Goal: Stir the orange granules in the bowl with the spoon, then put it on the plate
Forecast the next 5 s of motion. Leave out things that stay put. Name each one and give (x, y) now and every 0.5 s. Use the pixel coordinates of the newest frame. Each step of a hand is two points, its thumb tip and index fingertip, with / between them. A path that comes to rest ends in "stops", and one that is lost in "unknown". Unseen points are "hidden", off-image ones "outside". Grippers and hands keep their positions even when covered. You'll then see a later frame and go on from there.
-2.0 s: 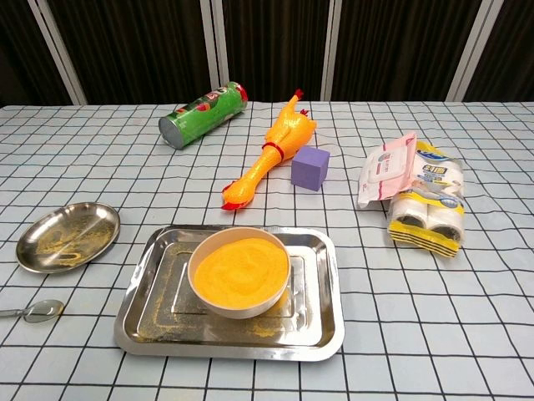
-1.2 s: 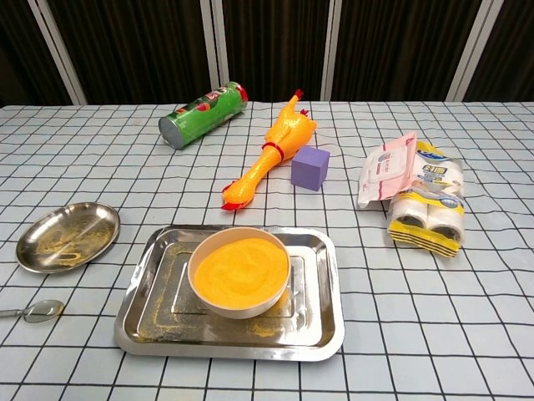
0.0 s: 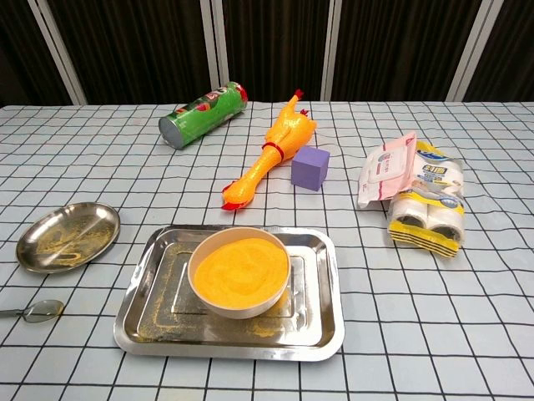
clear plastic spoon: (25, 312) (25, 312) (25, 312) (26, 313) (27, 288) (38, 229) (84, 188) (135, 182) (219, 216) (239, 251) (219, 251)
left robot hand: outside outside (0, 305)/(6, 242) (0, 305)/(7, 242) (0, 280)/(9, 224) (0, 224)/(3, 206) (61, 175)/(66, 166) (112, 169)/(117, 160) (193, 201)/(196, 192) (213, 240)/(214, 231) (193, 237)/(203, 218)

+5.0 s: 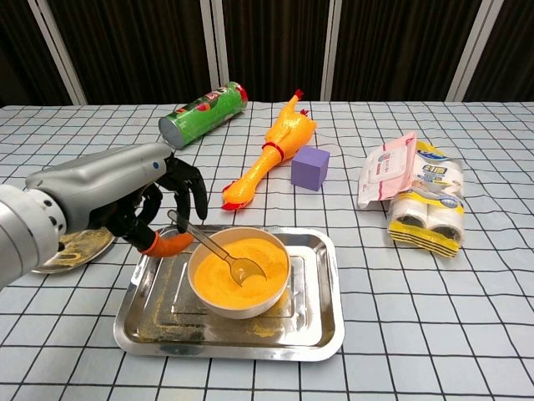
clear plastic spoon: (219, 251) (218, 259) (217, 262) (217, 262) (215, 266) (212, 271) (212, 271) (213, 270) (216, 267) stops
left robot hand: (193, 237)/(203, 218) (162, 249)/(184, 195) (134, 243)/(162, 188) (153, 233)/(178, 209) (162, 250)/(176, 244) (138, 267)/(155, 246) (147, 273)/(161, 241) (166, 265)/(175, 246) (171, 269)/(180, 253) (174, 271)/(183, 254) (179, 272)/(185, 256)

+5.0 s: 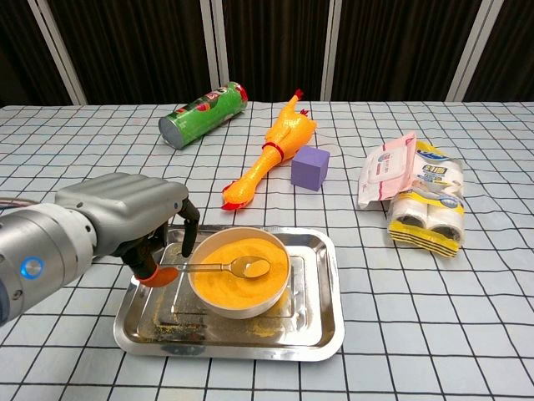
clear plastic spoon: (217, 267) (217, 267) (217, 267) (216, 273) (214, 272) (214, 273) (214, 268) (205, 236) (203, 221) (204, 248) (212, 261)
left robot hand: (179, 272)/(185, 256) (184, 275)/(190, 259) (184, 271)/(188, 259) (184, 267)/(189, 260) (182, 267)/(189, 255) (185, 269)/(189, 260) (185, 260)/(187, 254) (177, 219)/(179, 218) (179, 196)/(181, 198) (181, 221)/(183, 222) (190, 233)/(192, 232)

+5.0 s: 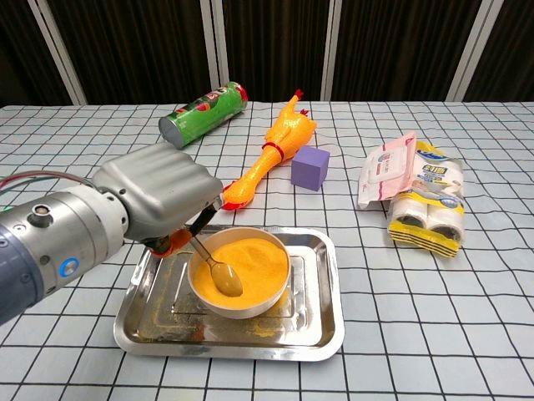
clear plastic spoon: (212, 261) (226, 236) (216, 257) (221, 247) (222, 224) (219, 222) (225, 231) (214, 237) (211, 221) (224, 238) (215, 250)
left robot hand: (190, 233)/(192, 232) (201, 212)/(202, 211) (191, 231)/(193, 230) (197, 221)/(198, 221) (197, 202)/(198, 202) (194, 200)/(196, 199) (200, 209)/(202, 208) (189, 211)/(191, 209) (186, 196)/(188, 194) (199, 216)/(200, 214) (189, 224)/(192, 221)

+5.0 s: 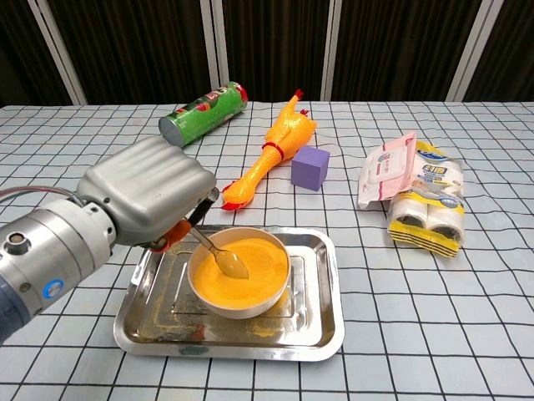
clear plastic spoon: (215, 250) (203, 250) (208, 258) (211, 247) (212, 236) (200, 239) (190, 218) (136, 169) (64, 181) (68, 190) (70, 203)
left robot hand: (189, 224)/(192, 221) (178, 225)/(179, 223) (183, 233)/(185, 231) (187, 223)/(189, 220) (187, 216)/(189, 214) (175, 220)/(177, 218) (162, 204)/(164, 202) (109, 155)/(111, 154) (38, 168)/(40, 166) (43, 169)/(46, 167) (48, 178)/(51, 176)

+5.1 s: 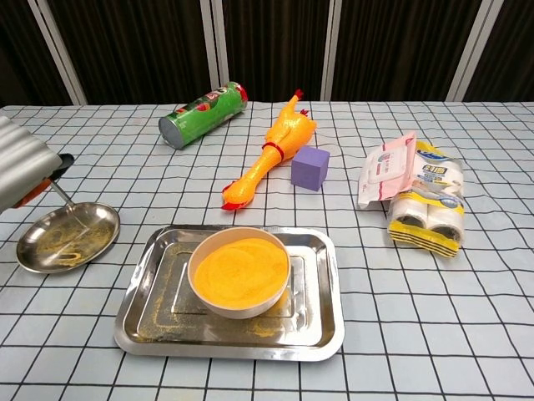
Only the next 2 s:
clear plastic spoon: (71, 206) (63, 211) (65, 214) (71, 230) (71, 230)
left robot hand: (49, 180)/(53, 178) (38, 190)/(45, 185) (27, 191)/(46, 171) (23, 191)/(44, 165) outside

